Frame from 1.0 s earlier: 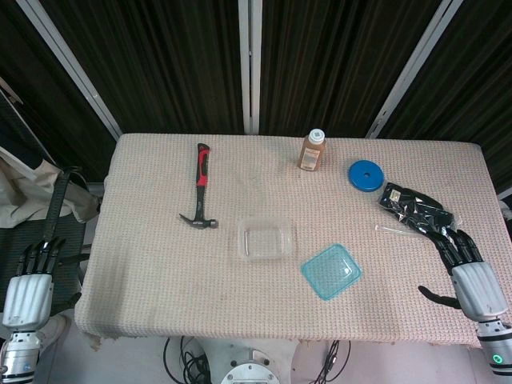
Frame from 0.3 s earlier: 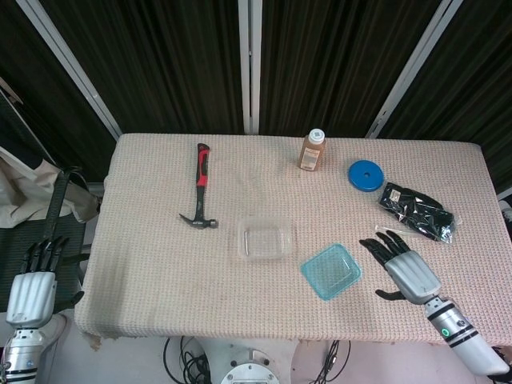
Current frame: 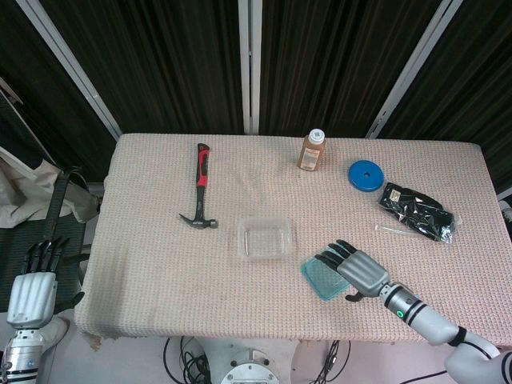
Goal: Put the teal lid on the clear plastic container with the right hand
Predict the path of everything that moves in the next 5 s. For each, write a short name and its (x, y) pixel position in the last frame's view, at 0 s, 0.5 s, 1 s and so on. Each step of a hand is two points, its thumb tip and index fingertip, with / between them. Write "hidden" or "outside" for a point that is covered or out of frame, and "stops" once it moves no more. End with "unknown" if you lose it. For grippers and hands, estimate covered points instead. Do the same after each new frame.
teal lid: (331, 272) (330, 271) (330, 266) (299, 297) (287, 270) (289, 253) (277, 232) (266, 223) stops
clear plastic container: (265, 238) (265, 238) (265, 238) (265, 238) (267, 230) stops
left robot hand: (83, 293)/(67, 238) (82, 294)/(66, 240) (83, 294)/(66, 239) (81, 297)/(63, 242) stops
right robot hand: (346, 298)/(315, 256) (335, 296)/(304, 257) (335, 292)/(312, 257) (310, 321)/(279, 291) (295, 294)/(268, 264) (299, 278)/(269, 247) (287, 257)/(256, 228) (274, 246)/(244, 219) stops

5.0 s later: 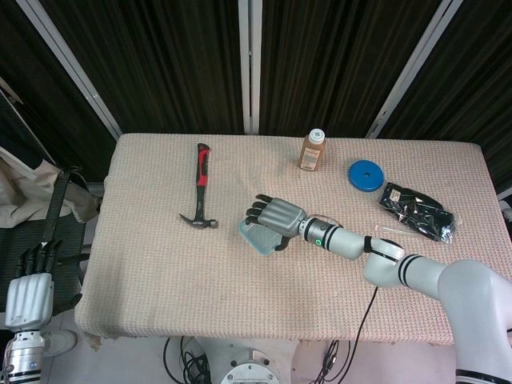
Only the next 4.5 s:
right robot hand: (275, 249)/(246, 222) (274, 248)/(245, 222) (281, 247)/(242, 214) (291, 241)/(256, 206) (295, 240)/(262, 203) (300, 246)/(267, 208) (308, 253)/(274, 216) (304, 255)/(270, 218) (288, 260)/(250, 225) (276, 262)/(238, 230)

